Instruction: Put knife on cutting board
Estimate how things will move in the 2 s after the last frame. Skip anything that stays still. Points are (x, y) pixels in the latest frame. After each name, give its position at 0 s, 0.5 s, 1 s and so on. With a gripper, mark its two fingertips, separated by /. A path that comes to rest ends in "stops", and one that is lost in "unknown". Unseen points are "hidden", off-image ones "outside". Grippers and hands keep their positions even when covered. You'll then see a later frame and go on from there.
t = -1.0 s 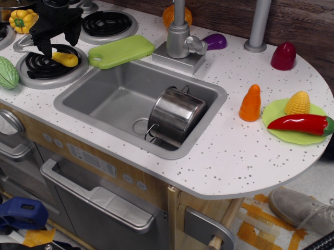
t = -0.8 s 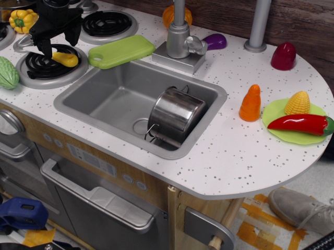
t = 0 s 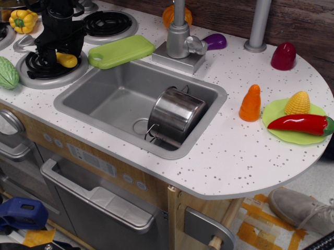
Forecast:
toy knife with yellow handle: (62, 58) (65, 59) (78, 49) (95, 31) (109, 33)
black robot gripper: (52, 68)/(76, 57) (59, 66)/(72, 59) (70, 56)/(82, 49) (88, 39)/(101, 31) (103, 42)/(115, 33)

